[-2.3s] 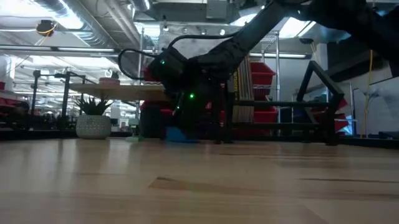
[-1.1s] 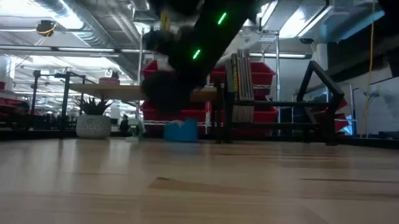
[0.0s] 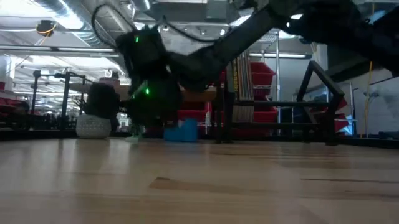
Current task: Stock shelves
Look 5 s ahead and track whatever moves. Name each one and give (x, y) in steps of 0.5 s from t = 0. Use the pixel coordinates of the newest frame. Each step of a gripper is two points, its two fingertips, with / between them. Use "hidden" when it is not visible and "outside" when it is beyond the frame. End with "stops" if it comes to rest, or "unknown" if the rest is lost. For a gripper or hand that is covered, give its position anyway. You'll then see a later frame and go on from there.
mint green stapler: (135, 130) (135, 130) (135, 130) (137, 130) (139, 130) (141, 130) (143, 131) stops
right gripper: (133, 121)/(152, 124) (137, 126)/(154, 129) (131, 131)/(147, 133) (132, 131)/(146, 132) (135, 131)/(147, 132) (138, 131)/(150, 132) (141, 131)/(152, 131) (141, 131)/(153, 131) (140, 131)/(155, 131) (135, 130)/(152, 129) (121, 120)/(139, 118)

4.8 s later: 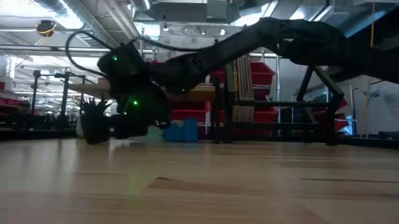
pink patterned box: (108, 82) (108, 82) (108, 82) (108, 82) (108, 82) (108, 82) (107, 82) (110, 81) (116, 81) (117, 81) (120, 81)
left gripper: outside outside outside outside (115, 38)/(131, 38) (101, 73)/(117, 76) (102, 78)/(118, 80) (105, 78)/(121, 79) (112, 76)/(127, 75) (108, 78)/(124, 79) (113, 82)/(129, 84)
right gripper: (132, 129)/(149, 128) (117, 112)/(135, 109) (149, 105)/(166, 107) (184, 93)/(190, 96) (175, 120)/(180, 124) (176, 120)/(181, 123) (175, 121)/(180, 125) stops

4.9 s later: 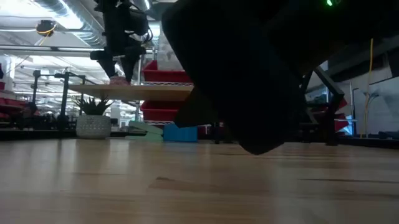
pink patterned box: (120, 81) (120, 81) (123, 72) (100, 58) (35, 55) hidden hidden hidden hidden hidden hidden
left gripper: (113, 81)/(129, 83) (114, 84)/(130, 85) (116, 72)/(131, 74) (91, 53)/(106, 54) (21, 47)/(37, 49) outside outside outside outside outside outside
right gripper: (174, 123)/(179, 128) (175, 122)/(180, 126) (176, 120)/(181, 124) (188, 112)/(193, 116) (217, 92)/(223, 96) (223, 88)/(229, 92) (220, 85)/(225, 90) (217, 84)/(222, 88) (217, 84)/(222, 88) stops

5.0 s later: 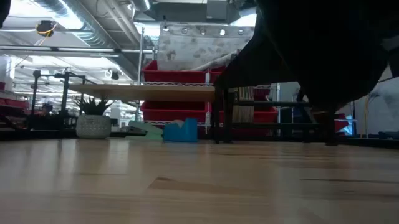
left gripper: outside outside outside outside outside outside outside outside (121, 68)/(126, 68) (123, 86)/(129, 86) (125, 104)/(132, 103)
right gripper: (214, 84)/(219, 88) (214, 84)/(219, 88) (214, 83)/(219, 87) (214, 82)/(219, 86) (214, 81)/(219, 85) (213, 81)/(218, 85) (212, 82)/(217, 86) (211, 84)/(216, 88) (210, 87)/(215, 91) (204, 95)/(209, 99) (198, 103)/(203, 107)

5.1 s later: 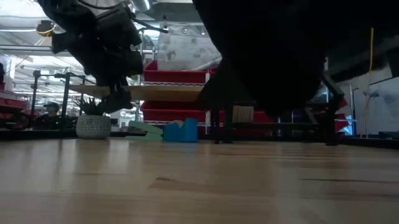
wooden shelf with black legs: (145, 98) (145, 98) (144, 97) (143, 96) (143, 96) (143, 96) (143, 96) (141, 95) (137, 91) (133, 85) (131, 80)
left gripper: (126, 108)/(133, 107) (127, 108)/(133, 108) (125, 106)/(132, 106) (119, 105)/(126, 105) (132, 89)/(137, 89) (143, 69)/(148, 68) (135, 80)/(145, 79) (130, 85)/(142, 84) (125, 80)/(139, 79) (122, 75)/(137, 73) outside
right gripper: (196, 105)/(201, 109) (195, 105)/(200, 110) (195, 105)/(200, 110) (195, 105)/(200, 110) (195, 105)/(200, 110) (194, 105)/(199, 109) (193, 105)/(198, 109) (192, 105)/(197, 109) (198, 90)/(203, 94) (207, 69)/(212, 72) outside

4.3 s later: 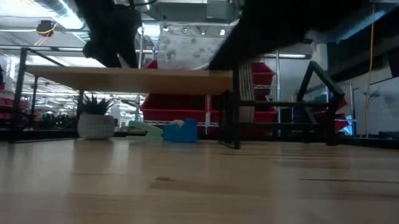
wooden shelf with black legs: (134, 87) (132, 82) (130, 77) (128, 73) stops
left gripper: (122, 75)/(137, 73) outside outside outside outside outside outside outside (105, 11)/(119, 11) outside outside
right gripper: (207, 69)/(212, 72) outside outside outside (189, 69)/(202, 70) (185, 76)/(198, 77) (185, 91)/(196, 92) (185, 109)/(195, 108) (186, 127)/(194, 124) (187, 132)/(193, 129) (187, 130)/(193, 128)

